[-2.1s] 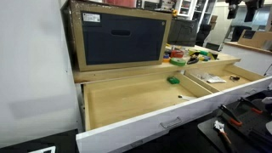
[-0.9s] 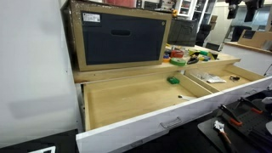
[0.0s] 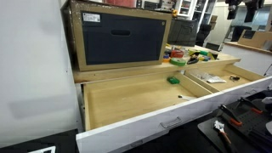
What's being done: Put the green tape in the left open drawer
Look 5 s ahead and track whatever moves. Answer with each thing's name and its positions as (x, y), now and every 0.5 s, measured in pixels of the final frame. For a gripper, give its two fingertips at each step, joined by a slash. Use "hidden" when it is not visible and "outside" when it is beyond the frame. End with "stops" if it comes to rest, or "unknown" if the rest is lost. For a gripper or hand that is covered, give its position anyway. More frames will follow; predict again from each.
gripper: (245, 23)/(230, 19) (245, 22)/(230, 17) (234, 22)/(219, 16) (220, 26)/(206, 20) (217, 26)/(204, 21) (212, 33)/(198, 29) (203, 46)/(190, 43) (201, 52)/(188, 50) (197, 57)/(185, 56) (191, 59)/(179, 58) (189, 62)/(177, 61)

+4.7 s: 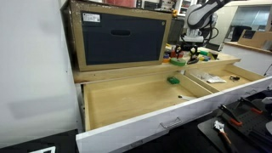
green tape roll: (178, 62) (178, 62) (177, 62) (180, 62) (182, 63) (179, 65) (172, 67) (169, 66) (164, 66) (151, 74) (138, 83)
gripper: (190, 60)/(178, 59) (188, 64)/(179, 63) (185, 63)/(182, 63) (186, 63)/(183, 63) (192, 64)/(189, 64) (187, 65)/(184, 65) (179, 66)/(175, 67) (178, 66)/(175, 67) (172, 64)/(168, 64) (154, 69)/(151, 70) (141, 76)/(139, 78)

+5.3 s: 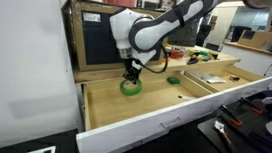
green tape roll: (131, 87) (128, 97) (124, 107) (121, 115) (121, 115) (119, 117) stops
gripper: (137, 81)/(134, 84) (126, 91)/(124, 94) (125, 100)/(124, 104) (125, 106)/(123, 110) (122, 105)/(121, 111) (113, 93)/(109, 108) (120, 71)/(115, 82) (128, 79)/(126, 82) (131, 88)/(131, 88) (137, 95)/(137, 95) (134, 103)/(134, 103)

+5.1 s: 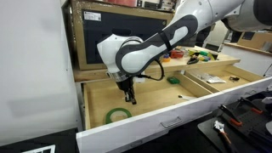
green tape roll: (119, 117) (119, 117) (119, 117) (109, 119) (106, 119) stops
gripper: (134, 103)/(134, 104) (134, 106)/(134, 106) (131, 111)/(131, 111) (124, 117)/(124, 117) (117, 110)/(117, 111) (116, 74)/(116, 74) (135, 55)/(135, 55) (145, 51)/(145, 51) (157, 49)/(157, 49) (171, 53)/(171, 53) (180, 51)/(179, 51)

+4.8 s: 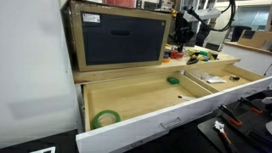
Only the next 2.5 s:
gripper: (179, 51)/(179, 51) (178, 50)/(178, 50) (188, 43)/(180, 45) (201, 38)/(188, 40) (205, 31)/(194, 33) (204, 24)/(196, 24)

